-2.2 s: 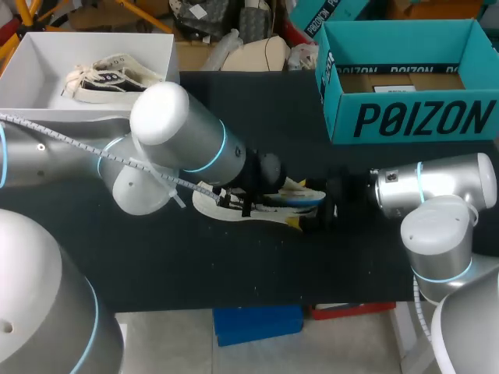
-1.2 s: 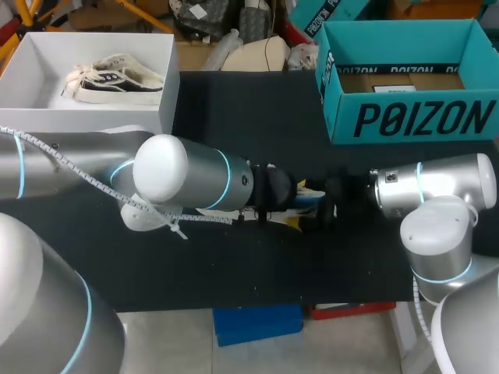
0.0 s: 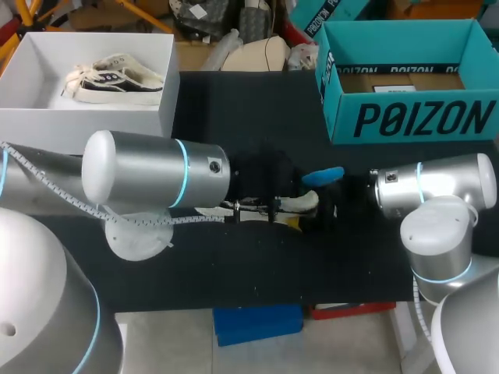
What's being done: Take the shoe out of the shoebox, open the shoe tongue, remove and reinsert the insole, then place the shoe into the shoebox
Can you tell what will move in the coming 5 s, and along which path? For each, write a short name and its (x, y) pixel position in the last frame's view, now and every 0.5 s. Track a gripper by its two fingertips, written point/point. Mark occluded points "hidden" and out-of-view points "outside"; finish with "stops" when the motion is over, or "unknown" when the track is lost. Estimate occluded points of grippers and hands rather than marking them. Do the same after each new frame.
blue and white insole: (289, 186) (296, 152) (279, 154) (267, 151) (267, 151) (271, 137) (269, 118) (267, 102) (266, 88) (260, 98) (261, 90)
robot's left gripper: (312, 185)/(313, 189) (317, 131)/(319, 134) (297, 142)/(299, 145) (289, 134)/(291, 138) (288, 135)/(290, 138) (291, 118)/(293, 120) (286, 95)/(289, 97) (278, 70)/(281, 71) (281, 62)/(283, 64) (274, 74)/(273, 76) (271, 63)/(270, 64)

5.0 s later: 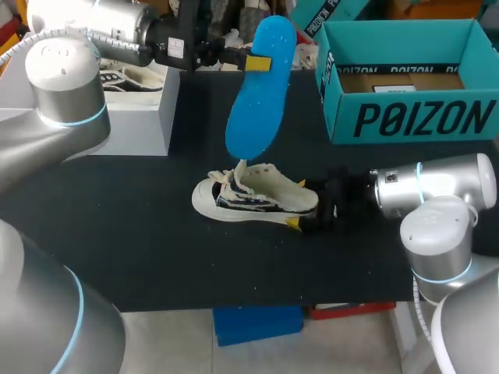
robot's left gripper: (271, 63)/(270, 64) (259, 65)/(259, 67) (259, 65)/(260, 66) (262, 57)/(262, 58) (255, 59)/(255, 60) stops
robot's right gripper: (285, 222)/(290, 195) (285, 222)/(290, 195) (285, 222)/(290, 195) (285, 222)/(290, 195) (286, 222)/(291, 195) (303, 225)/(308, 192) (309, 219)/(312, 187) (305, 215)/(306, 182) (299, 216)/(301, 183) (297, 216)/(298, 184) (294, 215)/(295, 184)

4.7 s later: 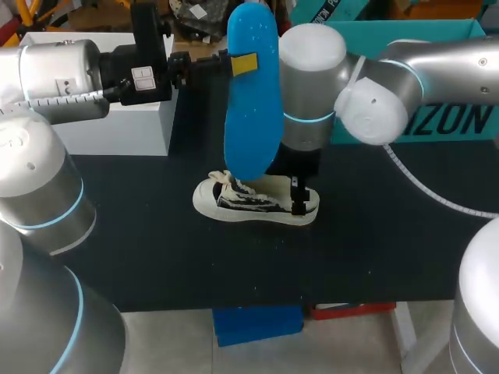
robot's right gripper: (296, 216)/(297, 185) (292, 213)/(294, 182) (296, 209)/(299, 179) (302, 211)/(306, 180) (304, 216)/(307, 185) (304, 218)/(308, 186) (311, 216)/(313, 183) (301, 205)/(302, 172) (283, 197)/(283, 165) (268, 191)/(268, 169) (261, 192)/(262, 178)

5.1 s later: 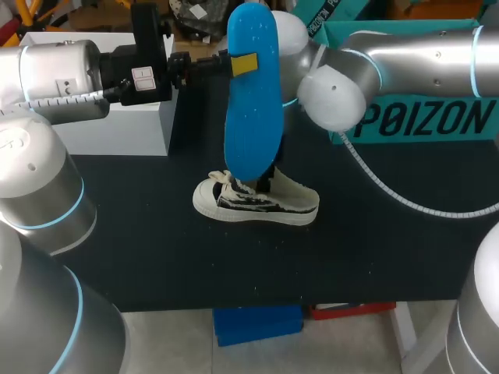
black and white canvas sneaker: (256, 197) (256, 199) (257, 193) (259, 183) (263, 162) (261, 164) (262, 167) (267, 172) (271, 174) stops
robot's right gripper: (261, 194)/(263, 180) (262, 190)/(262, 189) (262, 190)/(262, 189) (265, 171)/(265, 171) (272, 148)/(272, 147) (276, 149)/(277, 149) (273, 160)/(274, 160) (279, 166)/(280, 166) (285, 171)/(286, 171) (280, 158)/(297, 162) (283, 141)/(315, 157)

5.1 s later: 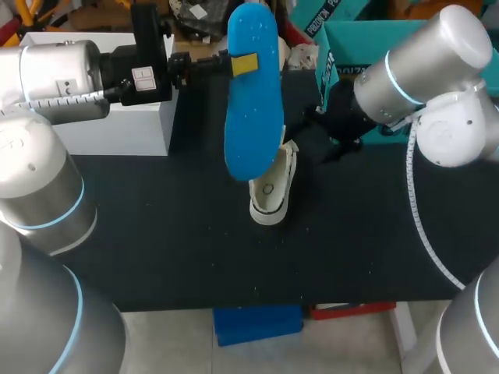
blue and white insole: (253, 93) (253, 93) (253, 93) (255, 98) (266, 117) (276, 129) (272, 149) (268, 164) (271, 150) (268, 155) (268, 160)
robot's left gripper: (256, 59)/(256, 60) (256, 59)/(256, 60) (256, 59)/(256, 60) (256, 59)/(256, 60) (273, 107)/(274, 110) (284, 115)/(284, 119) (284, 137)/(284, 141) (269, 165)/(269, 169) (271, 163)/(270, 166) (265, 172)/(265, 175) (266, 190)/(265, 192)
robot's right gripper: (284, 142)/(315, 159) (302, 126)/(324, 153) (306, 115)/(313, 145) (306, 116)/(307, 147) stops

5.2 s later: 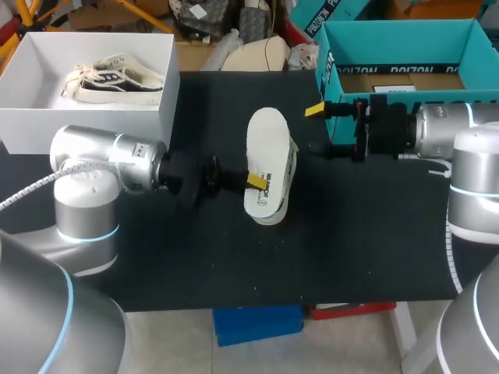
robot's left gripper: (266, 188)/(266, 190) (268, 179)/(268, 181) (267, 178)/(267, 180) (267, 178)/(267, 180) (267, 178)/(267, 180) (267, 178)/(266, 180) (267, 178)/(266, 180) (260, 169)/(257, 178) (250, 139)/(231, 161) (269, 130)/(236, 147) (275, 131)/(236, 149)
robot's right gripper: (305, 115)/(306, 146) (305, 115)/(306, 146) (300, 122)/(302, 150) (282, 134)/(285, 153) (266, 141)/(269, 152) (259, 141)/(262, 151) (259, 143)/(259, 144) stops

